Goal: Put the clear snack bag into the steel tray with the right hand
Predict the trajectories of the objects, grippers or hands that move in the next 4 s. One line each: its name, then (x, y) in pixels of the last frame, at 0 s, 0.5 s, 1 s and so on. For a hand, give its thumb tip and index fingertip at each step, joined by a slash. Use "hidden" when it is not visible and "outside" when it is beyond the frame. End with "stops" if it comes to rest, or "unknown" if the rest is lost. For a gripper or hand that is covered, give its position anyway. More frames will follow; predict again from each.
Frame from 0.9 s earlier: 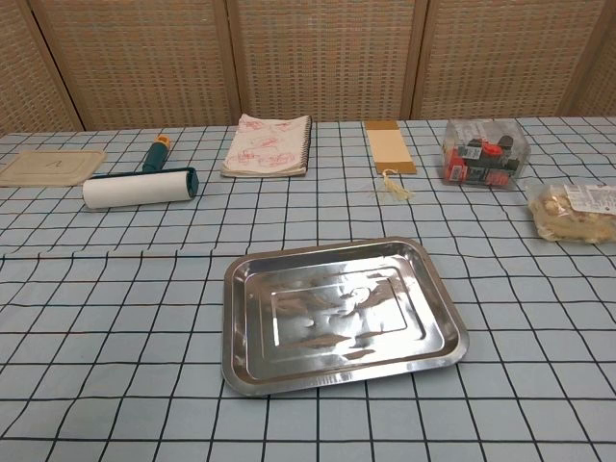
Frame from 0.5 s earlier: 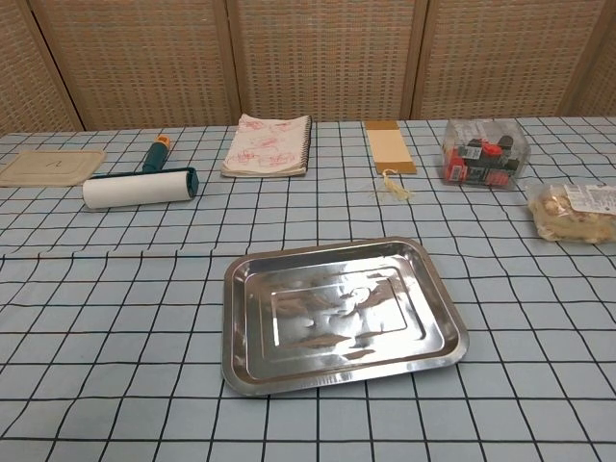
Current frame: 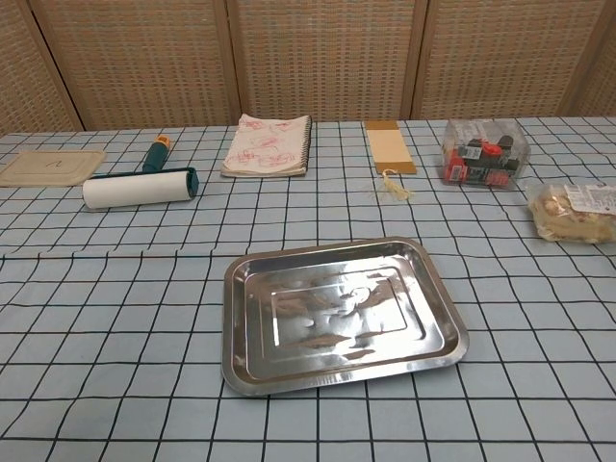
clear snack bag: (580, 213) (580, 213) (582, 214) (571, 218) (479, 206) (399, 219) (337, 285) stops
right robot hand: outside (612, 223)/(585, 130) (593, 241)/(558, 166) (560, 247)/(548, 186) (468, 239)/(450, 171) (392, 255)/(368, 182) (359, 282)/(313, 190) (419, 230)/(369, 132) (614, 188)/(584, 89)

